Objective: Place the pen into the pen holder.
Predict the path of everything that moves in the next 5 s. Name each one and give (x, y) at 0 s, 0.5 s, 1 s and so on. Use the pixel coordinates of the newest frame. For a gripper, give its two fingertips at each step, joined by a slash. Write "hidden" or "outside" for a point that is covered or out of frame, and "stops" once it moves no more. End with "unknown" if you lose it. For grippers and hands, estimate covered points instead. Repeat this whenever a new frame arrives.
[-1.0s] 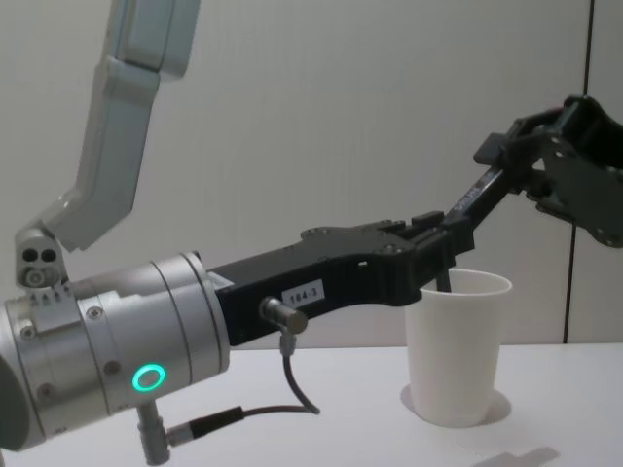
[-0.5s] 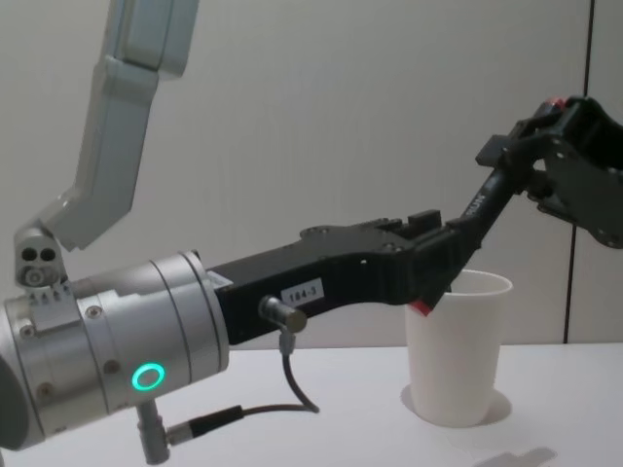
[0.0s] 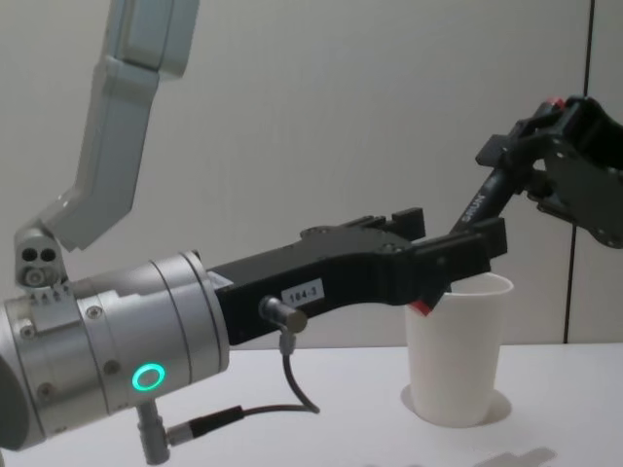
black marker with red ends: (488, 204) (513, 199) (534, 191) (529, 175) (496, 164) (474, 191) (468, 303) (456, 316) (447, 326) stops
left gripper: (413, 222)/(496, 235) (407, 222)/(502, 237) (403, 222)/(505, 238) (403, 222)/(505, 238) (403, 222)/(505, 238) (403, 222)/(505, 238) (403, 222)/(505, 238) (403, 222)/(505, 238) (403, 222)/(505, 238) (391, 225)/(492, 242) (337, 230)/(430, 256)
right gripper: (490, 152)/(514, 176) (512, 149)/(536, 169) (529, 143)/(552, 158) (520, 133)/(541, 142) (485, 125)/(506, 131) (459, 154)/(481, 158) (440, 178)/(480, 179) (436, 180)/(497, 182) (439, 180)/(519, 185) (463, 186)/(543, 190) (506, 229)/(593, 221)

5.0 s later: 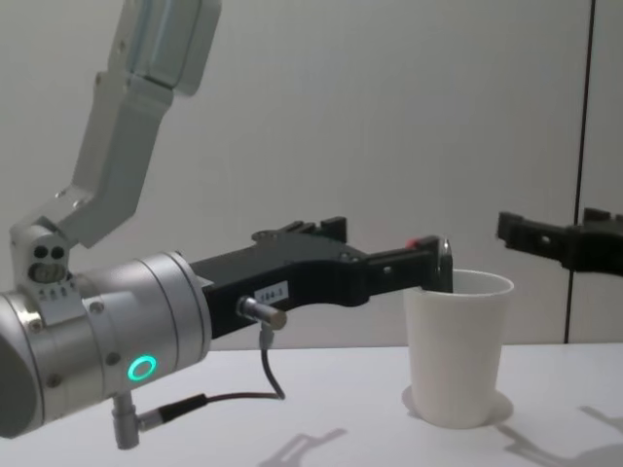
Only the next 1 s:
left gripper: (337, 230)/(430, 256) (278, 221)/(370, 253) (232, 211)/(324, 247)
right gripper: (506, 229)/(593, 221) (530, 250)/(614, 238) (539, 259)/(621, 244)

